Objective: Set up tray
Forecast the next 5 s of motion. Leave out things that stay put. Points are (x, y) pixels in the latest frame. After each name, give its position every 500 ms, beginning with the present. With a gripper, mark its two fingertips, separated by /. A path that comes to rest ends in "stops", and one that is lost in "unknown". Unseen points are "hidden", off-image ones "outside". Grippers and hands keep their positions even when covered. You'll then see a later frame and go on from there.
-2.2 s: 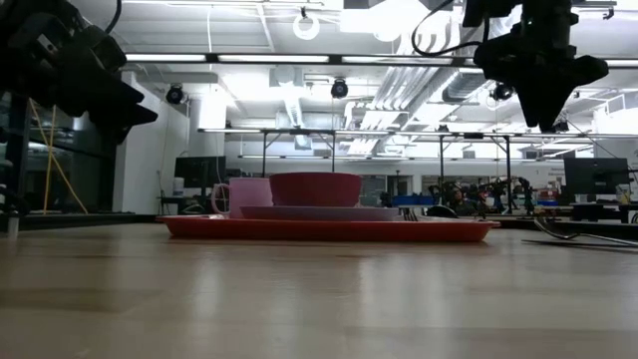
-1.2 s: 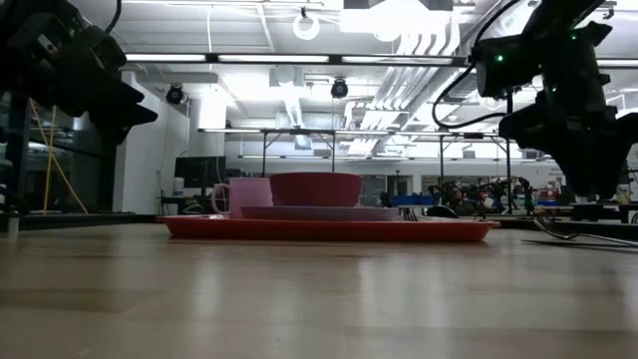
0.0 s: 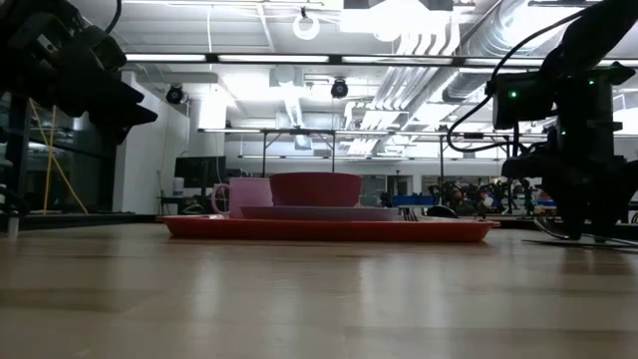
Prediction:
metal fork: (584, 234) (584, 234) (585, 235) (584, 235) (568, 227) (522, 220) (469, 214) (416, 208) (408, 209) (415, 212) (415, 218)
robot's right gripper: (580, 245)/(601, 245) (575, 245)/(588, 245) (569, 243)/(577, 243) (573, 243)/(574, 243) (554, 232)/(555, 232) (515, 197)/(516, 197) (444, 173)/(445, 173) (403, 186)/(404, 187) (402, 195)/(404, 196) (414, 202)/(415, 202) (407, 211)/(416, 213)

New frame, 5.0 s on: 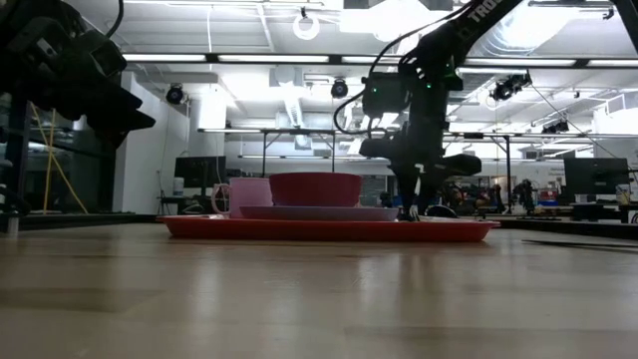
robot's right gripper: (407, 211)/(416, 213) (409, 225)/(419, 226) (406, 226)/(415, 227) (402, 225)/(411, 226) stops

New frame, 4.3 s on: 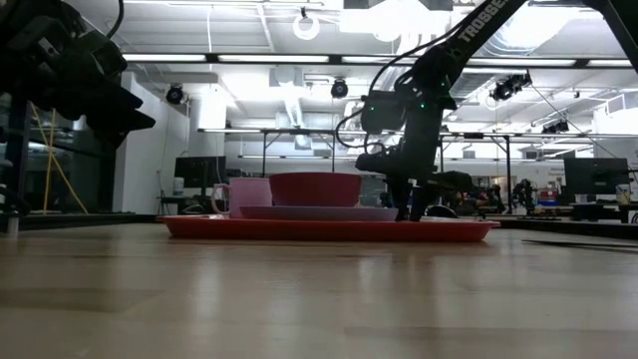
robot's right gripper: (399, 224)/(408, 226) (400, 224)/(409, 225) (400, 230)/(409, 230) (400, 231)/(409, 231) (401, 231)/(410, 231) (399, 230)/(408, 231) (397, 229)/(406, 230) (396, 227)/(405, 229) (397, 219)/(405, 220) (384, 213)/(392, 215) (384, 211)/(392, 213)

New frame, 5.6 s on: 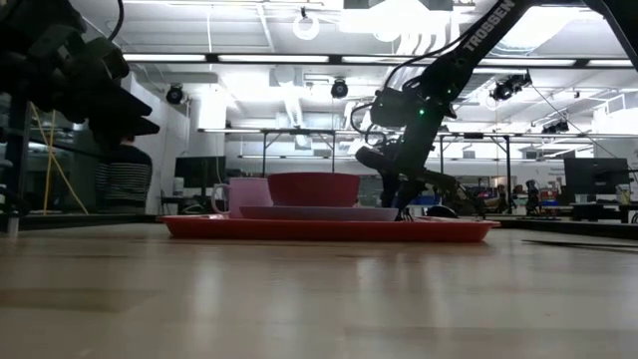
robot's left gripper: (157, 132)/(149, 113) (157, 132)/(149, 113) (157, 131)/(148, 113) (157, 131)/(148, 113) (156, 132)/(148, 113) (155, 130)/(146, 111) (160, 117)/(147, 98) stops
robot's right gripper: (385, 210)/(392, 212) (382, 199)/(389, 202) (420, 145)/(427, 147) (528, 100)/(535, 104) (594, 77)/(599, 82) (634, 165)/outside outside outside outside outside outside

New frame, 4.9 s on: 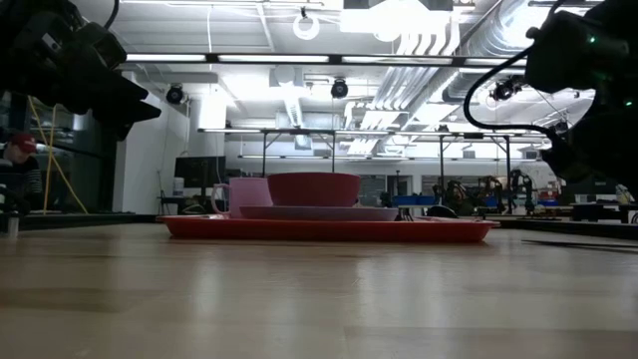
knife with wooden handle: (610, 246) (613, 245) (617, 245) (615, 238) (601, 223) (587, 208) (544, 191) (495, 180) (453, 195) (440, 205) (444, 212)
robot's left gripper: (159, 115)/(145, 96) (159, 116)/(146, 97) (156, 122)/(144, 103) (156, 122)/(143, 104) (156, 123)/(143, 105) (155, 125)/(142, 107) stops
robot's right gripper: outside outside outside outside (609, 240)/(612, 240) (605, 217)/(608, 217) (533, 186)/(536, 186) (481, 178)/(485, 179) (436, 197)/(440, 199) (433, 207)/(437, 208) (434, 207)/(438, 208)

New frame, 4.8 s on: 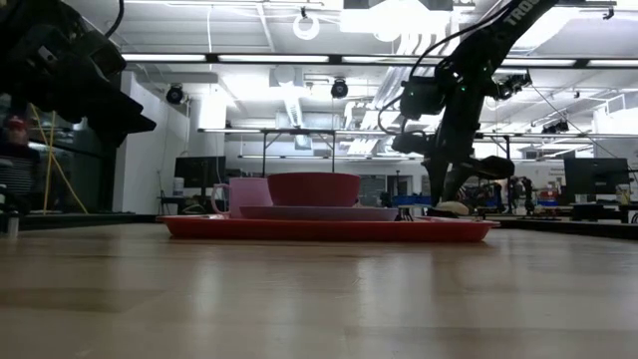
knife with wooden handle: (444, 208) (445, 218) stops
robot's left gripper: (153, 128)/(140, 111) (153, 128)/(140, 111) (153, 128)/(140, 111) (153, 128)/(140, 111) (153, 128)/(140, 111) (153, 128)/(140, 111) (152, 130)/(142, 110) (152, 131)/(142, 110) (143, 125)/(130, 99) (140, 121)/(124, 95) (150, 80)/(128, 53)
robot's right gripper: (434, 207)/(438, 208) (436, 216)/(440, 217) (434, 223)/(437, 224) (434, 224)/(440, 225) (430, 220)/(439, 223) (418, 189)/(427, 193) (414, 156)/(421, 160) (435, 123)/(441, 128) (449, 94)/(455, 99) (471, 87)/(476, 92) (492, 120)/(495, 127)

